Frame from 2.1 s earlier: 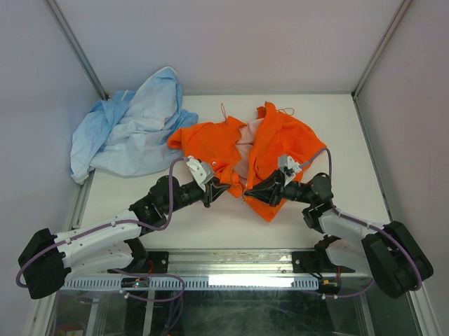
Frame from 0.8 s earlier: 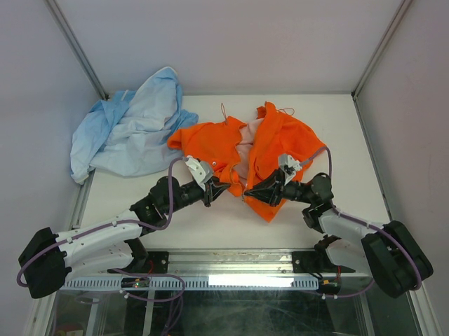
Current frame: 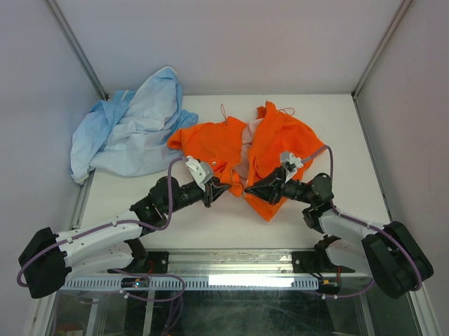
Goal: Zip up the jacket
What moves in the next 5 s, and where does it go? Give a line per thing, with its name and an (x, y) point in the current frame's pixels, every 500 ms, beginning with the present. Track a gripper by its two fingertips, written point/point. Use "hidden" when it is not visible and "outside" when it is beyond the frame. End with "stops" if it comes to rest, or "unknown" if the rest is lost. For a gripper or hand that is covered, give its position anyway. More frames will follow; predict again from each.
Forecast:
robot's left gripper: (230, 182)/(231, 184) (231, 188)/(232, 189) (222, 187)/(233, 194) (222, 196)/(232, 194) (225, 195)/(231, 194) (229, 196)/(230, 196) (233, 198)/(233, 198) (217, 188)/(226, 186) (211, 194)/(218, 188) (216, 190)/(219, 186) (219, 187)/(219, 186)
robot's right gripper: (244, 187)/(244, 187) (244, 186)/(244, 186) (241, 188)/(241, 188) (235, 191)/(235, 191) (235, 190)/(235, 190) (234, 190)/(234, 190) (232, 187)/(232, 187) (230, 181)/(230, 181) (225, 178)/(225, 178) (222, 180)/(222, 180) (223, 175)/(223, 175)

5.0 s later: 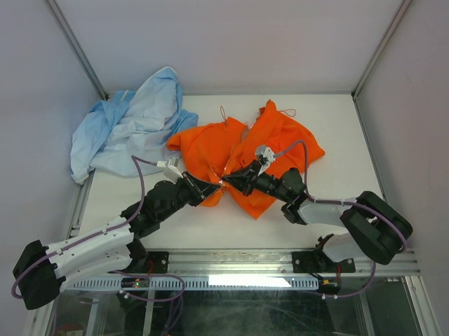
robot's left gripper: (219, 186)/(219, 186) (222, 184)/(222, 184) (222, 186)/(222, 185) (224, 190)/(225, 189) (225, 189)/(225, 189) (225, 188)/(225, 188) (224, 189)/(225, 188) (224, 191)/(224, 191) (221, 198)/(222, 198) (203, 196)/(204, 196) (188, 198)/(202, 197)
robot's right gripper: (223, 174)/(223, 174) (225, 172)/(225, 172) (234, 169)/(239, 163) (232, 201)/(237, 187) (227, 198)/(231, 190) (231, 191)/(232, 189) (229, 191)/(230, 187) (227, 187)/(227, 187) (234, 161)/(234, 161) (293, 113)/(293, 113) (252, 143)/(256, 140)

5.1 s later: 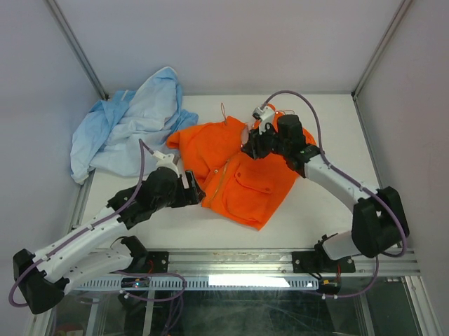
orange zip jacket: (248, 163) (249, 170) (249, 177) stops
robot's left gripper: (185, 196)/(204, 194) (212, 182)/(230, 181) (206, 200)/(221, 199) (204, 189)/(221, 188) (208, 206)/(220, 206) (205, 206)/(216, 206) (202, 198)/(219, 197) (205, 200)/(221, 198) (206, 201)/(221, 199) (213, 202)/(226, 198) (222, 199)/(223, 199)
robot's right gripper: (242, 148)/(247, 144) (252, 176)/(261, 175) (251, 189)/(261, 188) (231, 183)/(240, 180) (223, 173)/(229, 173) (241, 151)/(242, 151) (244, 173)/(252, 173) (245, 181)/(256, 182) (231, 188)/(240, 186) (234, 198)/(242, 195) (234, 200)/(241, 197)

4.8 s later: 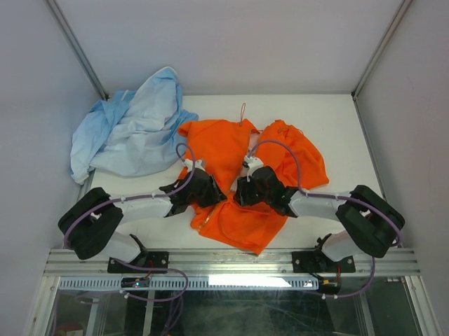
orange zip jacket: (249, 177) (250, 178) (251, 177) (251, 177) (251, 177) (251, 177) (251, 177) (250, 177) (252, 175) (259, 168) (258, 171)
robot's left gripper: (220, 200)/(226, 198) (218, 190)/(219, 191) (216, 182)/(217, 183) (217, 184)/(217, 185) (218, 185)/(218, 185) (218, 185)/(219, 185) (218, 184)/(219, 185) (214, 187)/(215, 187) (202, 177)/(202, 177) (206, 158)/(209, 159) (166, 151)/(191, 155)
robot's right gripper: (234, 198)/(241, 195) (232, 190)/(239, 187) (224, 178)/(230, 175) (224, 181)/(227, 180) (224, 184)/(225, 183) (220, 184)/(221, 184) (221, 183)/(221, 183) (239, 160)/(239, 160) (304, 120)/(304, 120) (332, 116)/(333, 116) (341, 133)/(370, 140)

